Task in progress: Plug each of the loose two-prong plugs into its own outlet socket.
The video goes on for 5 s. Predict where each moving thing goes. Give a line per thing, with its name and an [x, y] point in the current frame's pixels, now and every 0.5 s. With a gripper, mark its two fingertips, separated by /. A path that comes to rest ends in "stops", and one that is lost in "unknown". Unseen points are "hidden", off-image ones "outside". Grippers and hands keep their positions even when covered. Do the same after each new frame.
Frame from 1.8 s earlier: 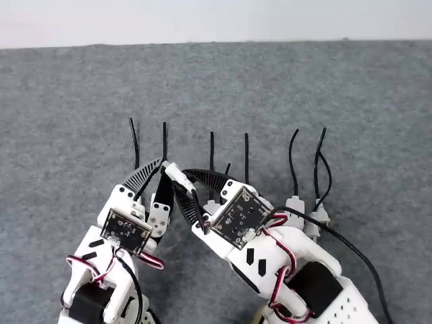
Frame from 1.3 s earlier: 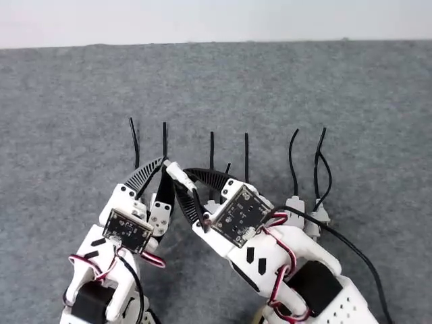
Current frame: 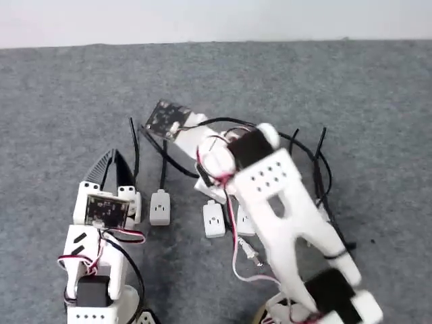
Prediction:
white two-prong plug with black cord: [181, 165] [174, 188] [177, 205] [181, 225] [182, 230] [185, 233] [188, 229] [187, 225] stops
right gripper: [209, 189]/[215, 178] [201, 209]/[205, 198] [204, 219]/[207, 208] [211, 232]/[212, 221] [213, 237]/[213, 225] [216, 238]/[214, 226] [218, 234]/[217, 222] [217, 229]/[216, 218] [215, 227]/[213, 215] stops

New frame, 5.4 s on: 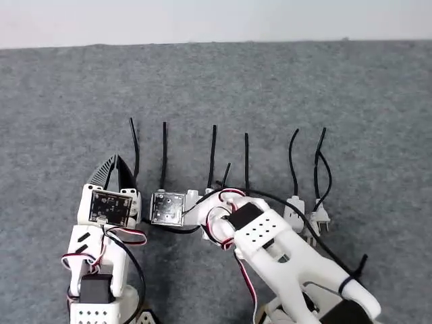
white two-prong plug with black cord: [182, 227] [183, 224] [181, 227] [181, 230] [181, 229] [180, 221] [178, 207] hidden [178, 188] [178, 188] [170, 191]
white outlet socket with black cord: [211, 188] [214, 188] [221, 196] [222, 198] [222, 198] [223, 197] [222, 193] [221, 188] [219, 187] stops
left gripper: [115, 155]/[118, 155] [115, 154]/[118, 154] [115, 154]/[117, 154] [115, 154]/[117, 154] [115, 154]/[117, 154] [115, 154]/[117, 154] [103, 153]/[129, 156] [95, 152]/[137, 157] [95, 152]/[137, 157] [95, 152]/[137, 157] [90, 168]/[134, 173]
right gripper: [213, 228]/[211, 217] [214, 228]/[212, 216] [213, 235]/[213, 223] [214, 237]/[214, 226] [214, 238]/[214, 226] [210, 236]/[214, 223] [207, 222]/[214, 207] [206, 201]/[216, 185] [224, 180]/[242, 163] [247, 199]/[271, 181] [254, 197]/[279, 182]

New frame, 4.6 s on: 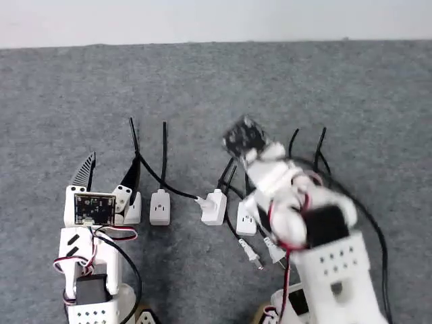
white two-prong plug with black cord: [178, 188] [168, 192] [159, 196] stops
left gripper: [95, 152]/[137, 157] [89, 171]/[133, 177] [84, 191]/[129, 196] [63, 198]/[110, 197] [68, 196]/[115, 196] [70, 196]/[117, 196] [79, 195]/[125, 197] [88, 194]/[133, 198] [116, 196]/[156, 211] [129, 197]/[166, 218] [132, 199]/[165, 218]
right gripper: [252, 205]/[277, 187] [255, 195]/[280, 180] [258, 186]/[283, 173] [258, 186]/[282, 173] [257, 185]/[281, 172] [251, 187]/[274, 174] [251, 187]/[273, 174] [250, 187]/[273, 174] [250, 193]/[272, 180] [250, 196]/[272, 183] [250, 196]/[269, 185]

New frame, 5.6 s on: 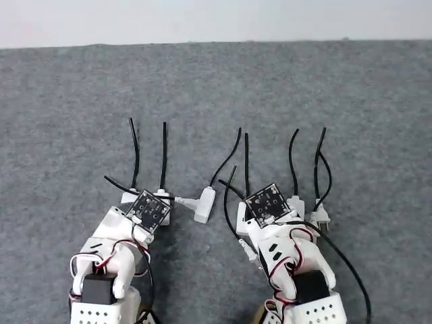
left gripper: [136, 202]/[161, 217] [133, 201]/[156, 215] [129, 200]/[152, 213] [126, 198]/[148, 211] [126, 198]/[151, 214] [126, 198]/[153, 215] [126, 198]/[153, 215] [126, 198]/[153, 215] [126, 198]/[150, 213] [126, 198]/[147, 211] [126, 198]/[146, 210]
right gripper: [250, 196]/[264, 188] [250, 196]/[264, 188] [250, 196]/[264, 188] [250, 196]/[264, 188] [250, 196]/[264, 188] [250, 196]/[265, 187] [250, 196]/[270, 185] [251, 196]/[272, 184] [263, 194]/[284, 184] [278, 192]/[297, 184] [286, 190]/[304, 184]

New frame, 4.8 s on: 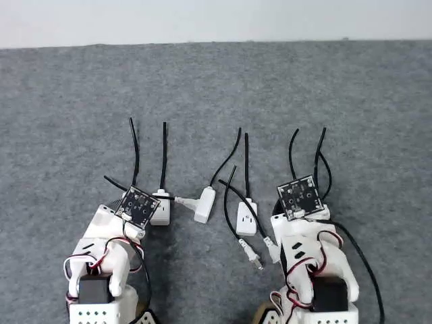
white outlet socket with black cord: [294, 190] [294, 190] [294, 190] [294, 189] [294, 188] [295, 188] [296, 188] [297, 188] [294, 185] [287, 181] [285, 181]
right gripper: [286, 190]/[304, 184] [285, 196]/[303, 190] [289, 210]/[308, 202] [292, 209]/[311, 203] [296, 208]/[315, 203] [307, 208]/[325, 203] [317, 207]/[335, 204] [322, 213]/[340, 210] [307, 216]/[324, 210] [297, 217]/[313, 208] [318, 219]/[333, 210]

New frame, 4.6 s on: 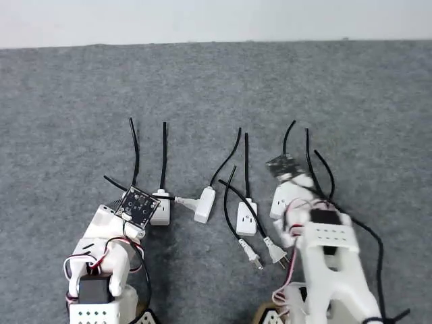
white two-prong plug with black cord: [328, 194] [329, 193] [329, 193] [323, 196] [320, 196] [311, 192] [285, 185] [275, 182] stops
right gripper: [295, 217]/[311, 207] [323, 219]/[339, 211] [314, 229]/[328, 218] [307, 236]/[319, 223] [307, 234]/[318, 222] [307, 226]/[323, 215] [307, 210]/[333, 201] [311, 202]/[340, 196] [318, 203]/[345, 197] [331, 215]/[352, 205] [338, 215]/[357, 207]

